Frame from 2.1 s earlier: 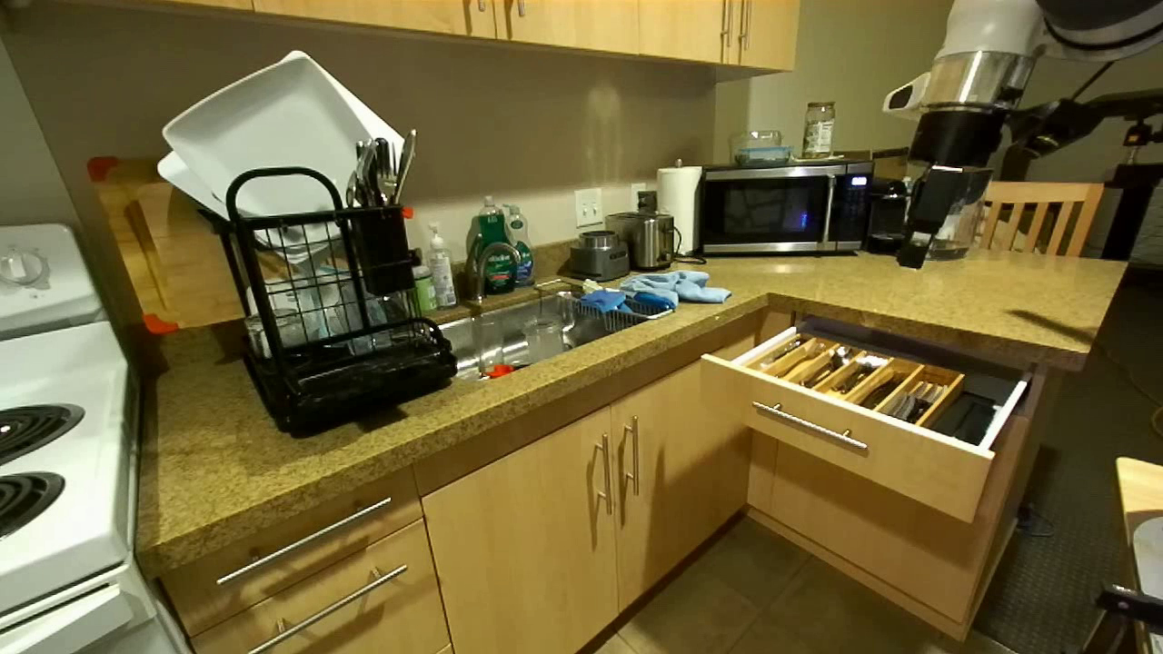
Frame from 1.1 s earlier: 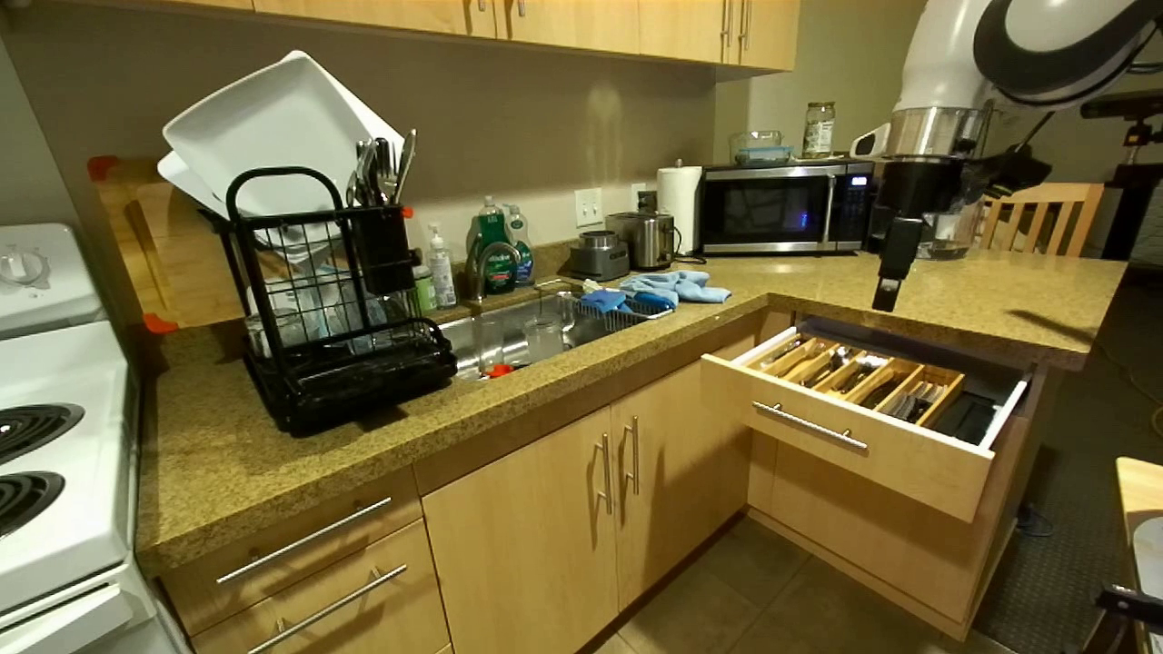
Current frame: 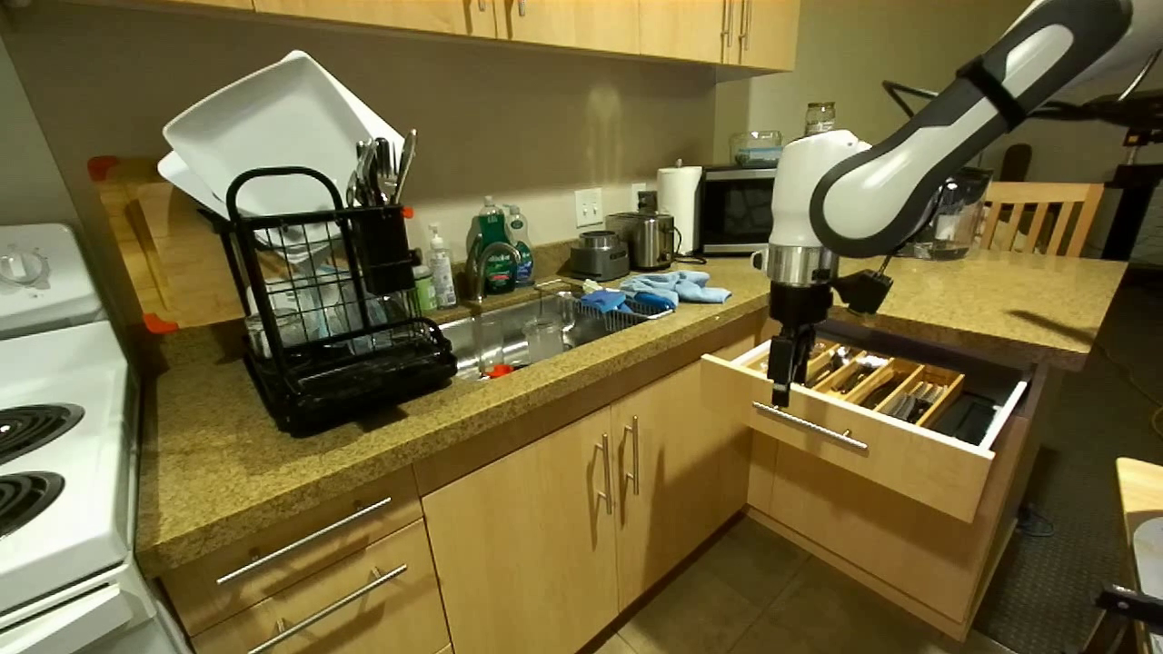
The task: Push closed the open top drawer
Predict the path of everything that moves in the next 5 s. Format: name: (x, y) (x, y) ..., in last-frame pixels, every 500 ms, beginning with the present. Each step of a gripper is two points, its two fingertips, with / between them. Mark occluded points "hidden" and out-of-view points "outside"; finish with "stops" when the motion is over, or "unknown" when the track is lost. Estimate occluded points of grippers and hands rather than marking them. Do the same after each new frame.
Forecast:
gripper: (799, 382)/(782, 404) (782, 400)/(764, 427) (786, 409)/(767, 436) (794, 398)/(768, 424) (795, 399)/(766, 425) (798, 401)/(768, 427) (801, 400)/(771, 428) (798, 397)/(770, 426) (754, 389)/(728, 422) (725, 381)/(700, 419) (748, 362)/(728, 397)

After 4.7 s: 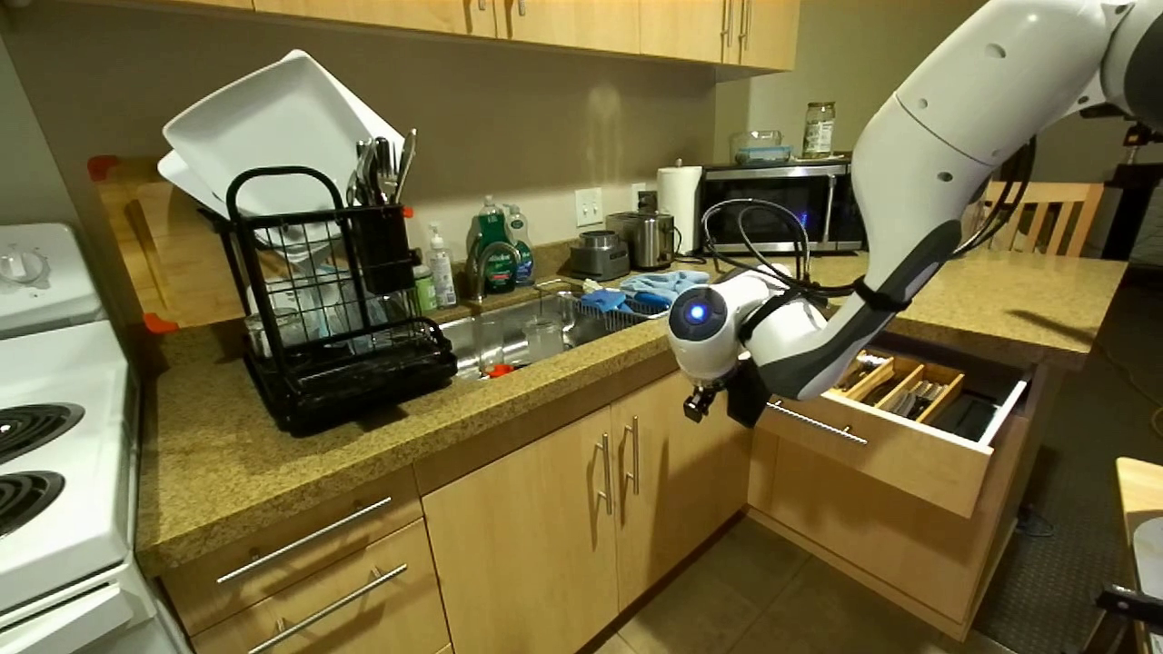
wooden cutlery drawer: (867, 407) (867, 407) (867, 407) (867, 407) (869, 405) (881, 395) (892, 383) (901, 375) stops
gripper: (727, 370)/(703, 409) (760, 371)/(743, 400) (774, 391)/(769, 400) (789, 393)/(788, 393) (792, 391)/(791, 392) (816, 379)/(816, 379) (858, 366)/(857, 366) (889, 346)/(888, 347) (916, 334)/(916, 334) (855, 348)/(855, 349) (814, 373)/(813, 373)

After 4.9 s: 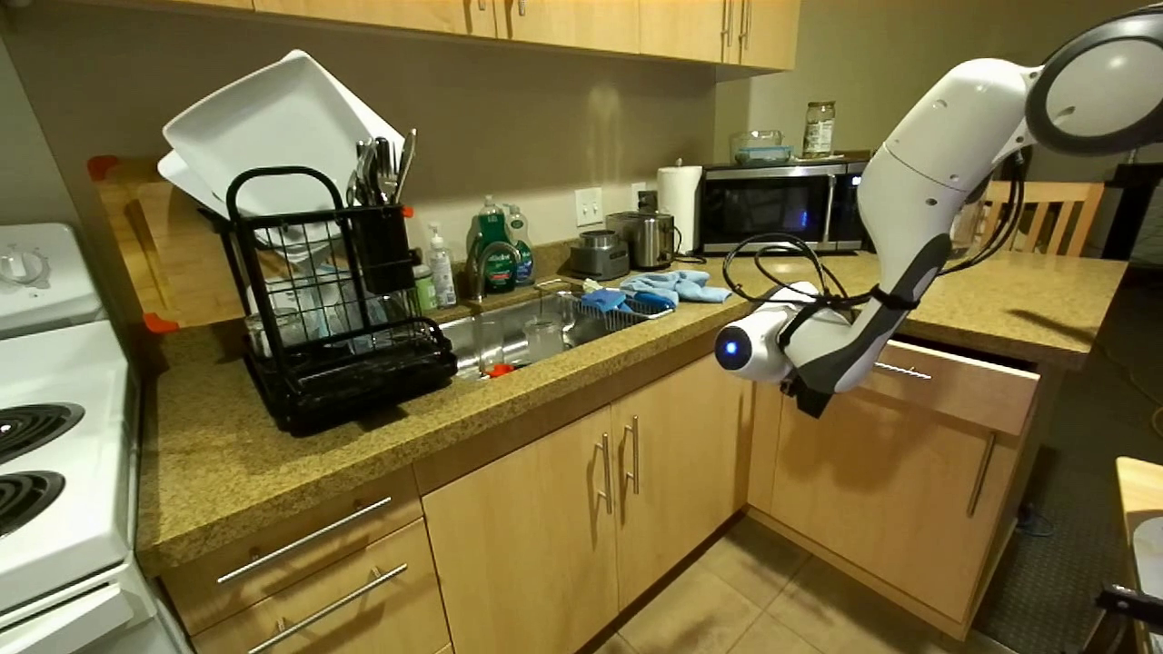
gripper: (818, 368)/(818, 369) (833, 372)/(833, 373) (869, 360)/(869, 360) (890, 353)/(890, 353) (896, 349)/(896, 350) (909, 340)/(909, 341) (833, 387)/(833, 387) (795, 442)/(795, 443) (820, 418)/(820, 419) (938, 385)/(938, 385) (964, 384)/(962, 390)

